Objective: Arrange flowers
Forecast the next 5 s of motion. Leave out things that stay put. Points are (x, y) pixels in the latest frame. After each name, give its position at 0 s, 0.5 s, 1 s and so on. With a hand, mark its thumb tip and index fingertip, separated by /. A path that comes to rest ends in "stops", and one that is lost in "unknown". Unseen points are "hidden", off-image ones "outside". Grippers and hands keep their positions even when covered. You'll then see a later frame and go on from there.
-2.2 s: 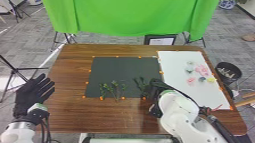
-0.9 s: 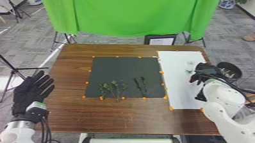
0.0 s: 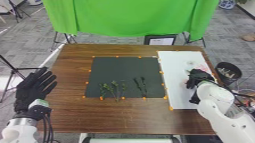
small pink carnation: (188, 83) (173, 76) (130, 70) (95, 76) (94, 88) (95, 89) (97, 90) stops
left hand: (31, 74)/(45, 68) (31, 74)/(45, 68) (32, 73)/(46, 68) (35, 71)/(48, 66) (36, 70)/(49, 65) (35, 70)/(48, 65) (35, 70)/(48, 65) (33, 71)/(46, 66) (31, 73)/(44, 67) stops
right hand: (190, 88)/(187, 86) (177, 82)/(174, 80) (135, 75)/(131, 73) (98, 80)/(94, 77) (96, 89)/(91, 84) (98, 86)/(93, 81) (100, 83)/(95, 78) (143, 80)/(137, 76) (196, 76)/(190, 74) (208, 81)/(205, 77) (205, 85)/(202, 79)

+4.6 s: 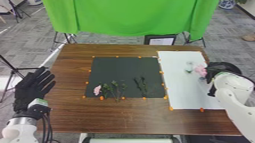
dusty blue flower: (202, 79) hidden hidden hidden hidden hidden hidden hidden hidden hidden (114, 76)
left hand: (31, 73)/(44, 68) (31, 73)/(44, 68) (30, 75)/(44, 69) (33, 75)/(47, 70) (37, 73)/(51, 68) (39, 72)/(53, 67) (39, 72)/(53, 66) (38, 72)/(52, 67) stops
right hand: (208, 83)/(206, 77) (204, 86)/(201, 80) (194, 83)/(191, 80) (153, 74)/(149, 72) (114, 73)/(110, 71) (105, 79)/(101, 76) (105, 82)/(101, 78) (105, 83)/(100, 80) (106, 81)/(100, 77) (114, 77)/(109, 73) (123, 73)/(118, 69)

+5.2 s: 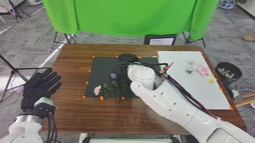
dusty blue flower: (114, 76) (110, 77) (103, 81) stops
yellow flower: (211, 79) (211, 79) (211, 79) hidden hidden (211, 79) hidden (210, 80) (189, 79) (153, 77) (117, 75)
left hand: (38, 73)/(51, 69) (39, 73)/(52, 68) (39, 73)/(52, 69) (32, 76)/(46, 70) (25, 78)/(40, 72) (24, 79)/(39, 72) (25, 79)/(40, 73) (27, 80)/(42, 74) (28, 80)/(43, 74) stops
right hand: (124, 73)/(120, 70) (115, 81)/(111, 77) (108, 82)/(103, 78) (136, 73)/(129, 70) (163, 64)/(156, 62) (196, 74)/(189, 74) (214, 83)/(209, 83) (213, 83)/(209, 84) (191, 82)/(188, 81) (156, 80)/(152, 77) (121, 77)/(117, 73)

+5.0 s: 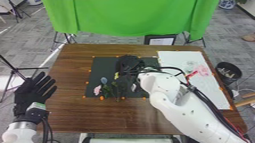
yellow flower: (117, 75) (109, 85) stops
pale blue-white rose: (190, 70) (190, 70) (190, 70) (190, 70) hidden (190, 70) (186, 69) (169, 68) (152, 66) (137, 67) (130, 74)
left hand: (29, 79)/(44, 73) (30, 77)/(45, 71) (30, 77)/(44, 71) (30, 77)/(44, 71) (29, 77)/(43, 71) (29, 78)/(43, 72) (32, 78)/(46, 72) (33, 78)/(47, 72) (34, 77)/(48, 72) stops
right hand: (121, 77)/(117, 73) (112, 86)/(108, 82) (113, 85)/(109, 80) (120, 82)/(114, 80) (184, 60)/(175, 59) (199, 66)/(193, 66) (189, 71)/(183, 72) (172, 70)/(165, 70) (155, 68)/(148, 68) (140, 68)/(133, 67) (133, 75)/(127, 73)

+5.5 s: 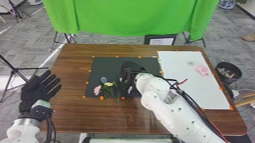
large pink lily: (202, 70) (202, 70) (202, 70) (202, 70) (202, 70) (203, 71) (203, 73) (199, 74) (199, 74) (198, 75) (188, 74)
left hand: (35, 76)/(50, 71) (35, 76)/(49, 71) (33, 77)/(47, 71) (29, 77)/(43, 71) (29, 79)/(44, 72) (32, 78)/(46, 71) (33, 78)/(47, 72) (33, 78)/(47, 72) (35, 79)/(49, 73) stops
right hand: (126, 82)/(122, 79) (127, 83)/(119, 80) (148, 72)/(137, 69) (216, 68)/(206, 64) (211, 72)/(201, 71) (205, 77)/(201, 70) (204, 79)/(200, 76) (204, 73)/(198, 70) (201, 77)/(200, 67) (197, 78)/(198, 70) (185, 77)/(188, 70)

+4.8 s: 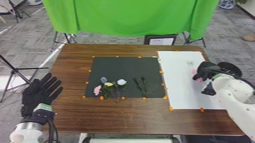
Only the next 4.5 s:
large pink lily: (198, 75) (167, 71) (141, 72) (138, 78) (137, 81) stops
left hand: (36, 80)/(50, 74) (37, 80)/(50, 74) (39, 79)/(53, 73) (39, 79)/(53, 72) (38, 78)/(51, 72) (38, 78)/(51, 72) (45, 75)/(59, 69) (50, 71)/(63, 65) (51, 70)/(65, 64) (52, 70)/(65, 65)
right hand: (194, 79)/(198, 71) (166, 75)/(167, 67) (141, 76)/(141, 67) (141, 81)/(138, 73) (144, 82)/(139, 75) (145, 73)/(141, 65) (183, 60)/(173, 60) (191, 60)/(183, 62) (191, 66)/(183, 67) (191, 71)/(186, 71)

